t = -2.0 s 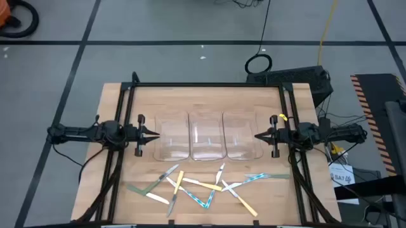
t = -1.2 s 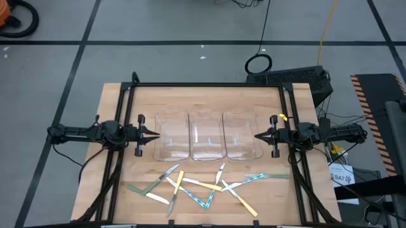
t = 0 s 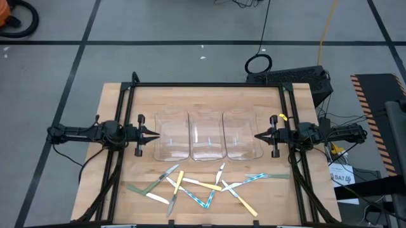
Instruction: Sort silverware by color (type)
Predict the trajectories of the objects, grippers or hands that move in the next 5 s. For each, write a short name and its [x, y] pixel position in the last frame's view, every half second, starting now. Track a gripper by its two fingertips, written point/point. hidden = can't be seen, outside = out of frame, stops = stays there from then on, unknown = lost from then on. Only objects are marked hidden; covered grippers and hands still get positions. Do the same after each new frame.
robot's right gripper: [255, 136]/[255, 136] [255, 136]/[255, 136] [255, 136]/[255, 136] [255, 136]/[255, 136] [255, 136]/[255, 136] [259, 131]/[259, 131] [254, 125]/[254, 125] [247, 119]/[247, 119] [242, 138]/[242, 138] [235, 155]/[235, 155] [234, 172]/[234, 172]

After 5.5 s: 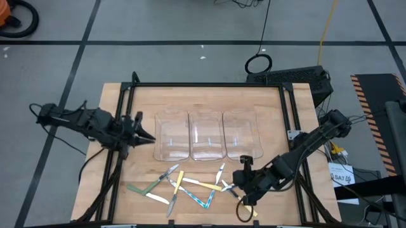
blue patterned knife: [244, 182] [244, 182] [244, 182] [244, 182] [244, 182] [243, 182] [239, 186] [233, 190] [228, 194] [219, 191] [210, 187]
robot's left gripper: [158, 141]/[157, 143] [165, 166]/[164, 169] [167, 185]/[166, 187] [167, 184]/[167, 187] [170, 180]/[169, 183] [169, 182]/[168, 185] [170, 183]/[169, 186] [171, 185]/[171, 188] [174, 189]/[173, 191] [178, 186]/[177, 189] [181, 182]/[181, 185]
robot's right gripper: [233, 183]/[233, 183] [235, 189]/[235, 188] [243, 188]/[243, 188] [245, 187]/[244, 181] [246, 183]/[245, 178] [247, 181]/[247, 179] [246, 182]/[245, 181] [240, 183]/[239, 182] [231, 190]/[231, 189] [214, 192]/[215, 192] [203, 182]/[204, 181]

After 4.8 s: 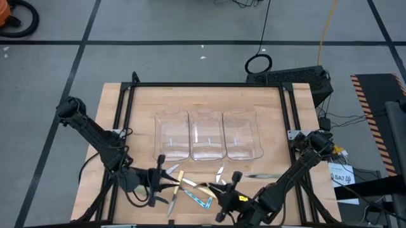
blue patterned knife: [214, 189] [209, 187] [207, 186] [205, 186] [202, 185] [196, 188] [186, 192] [186, 192] [186, 193] [186, 193] [186, 185]
robot's left gripper: [181, 182]/[180, 185] [180, 184]/[180, 187] [180, 185]/[179, 188] [180, 185]/[179, 188] [183, 192]/[182, 195] [185, 186]/[183, 197] [187, 185]/[184, 199] [188, 189]/[186, 203] [189, 193]/[187, 198] [188, 194]/[188, 197] [187, 188]/[187, 191]
robot's right gripper: [208, 183]/[208, 182] [198, 183]/[199, 182] [201, 181]/[201, 180] [200, 180]/[200, 180] [194, 175]/[195, 174] [191, 185]/[192, 184] [183, 193]/[183, 192] [183, 193]/[183, 192] [183, 194]/[183, 192] [183, 194]/[183, 192] [204, 185]/[208, 180]

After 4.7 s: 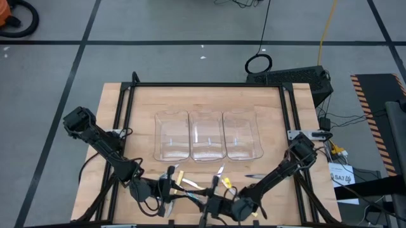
blue patterned knife: [186, 193] [186, 180] [190, 159] [193, 142] [196, 137] [203, 139] [206, 141] stops
robot's left gripper: [188, 194]/[188, 197] [190, 183]/[189, 186] [192, 159]/[192, 161] [193, 145]/[194, 147] [193, 140]/[194, 143] [192, 139]/[193, 142] [192, 140]/[193, 142] [191, 141]/[191, 143] [190, 147]/[191, 149] [192, 149]/[192, 151] [198, 132]/[199, 138]
robot's right gripper: [187, 192]/[189, 189] [209, 185]/[213, 180] [210, 187]/[214, 182] [208, 176]/[211, 172] [208, 176]/[212, 172] [208, 177]/[212, 173] [208, 177]/[212, 173] [209, 179]/[213, 175] [208, 180]/[212, 175] [215, 185]/[217, 183] [227, 158]/[227, 157]

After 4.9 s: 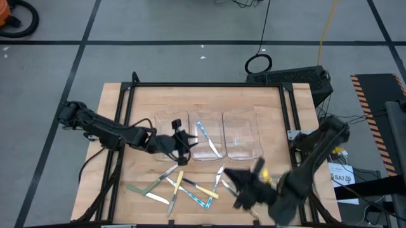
blue patterned knife: [187, 193] [187, 193] [187, 193] [187, 193] [187, 193] [187, 193] hidden hidden hidden hidden [213, 191]
robot's left gripper: [198, 136]/[199, 142] [199, 123]/[199, 129] [204, 124]/[202, 129] [201, 139]/[198, 145] [196, 174]/[193, 180] [196, 194]/[192, 199] [196, 198]/[194, 203] [197, 196]/[194, 202] [198, 198]/[197, 200] [208, 197]/[207, 199] [224, 190]/[223, 192]
robot's right gripper: [224, 166]/[224, 165] [237, 147]/[238, 146] [234, 151]/[234, 150] [233, 148]/[234, 147] [232, 159]/[232, 158] [233, 165]/[233, 165] [230, 168]/[230, 167] [230, 169]/[230, 168] [231, 169]/[231, 168] [231, 169]/[231, 168] [235, 166]/[235, 165]

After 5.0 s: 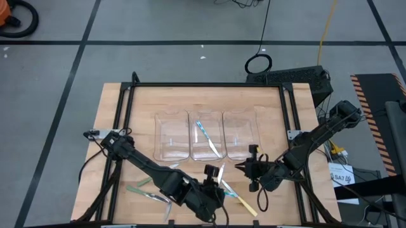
blue patterned knife: [213, 191] [215, 149] [218, 124] [212, 128] [208, 138] [213, 135] [213, 133] [214, 133] [213, 136] stops
robot's left gripper: [224, 190]/[223, 192] [222, 149]/[222, 151] [230, 109]/[231, 111] [219, 122]/[221, 124] [208, 128]/[210, 129] [215, 121]/[217, 122] [216, 118]/[217, 118] [217, 121]/[219, 122] [215, 124]/[218, 125] stops
robot's right gripper: [235, 166]/[235, 165] [238, 165]/[238, 164] [239, 168]/[239, 168] [246, 181]/[246, 180] [250, 188]/[250, 187] stops

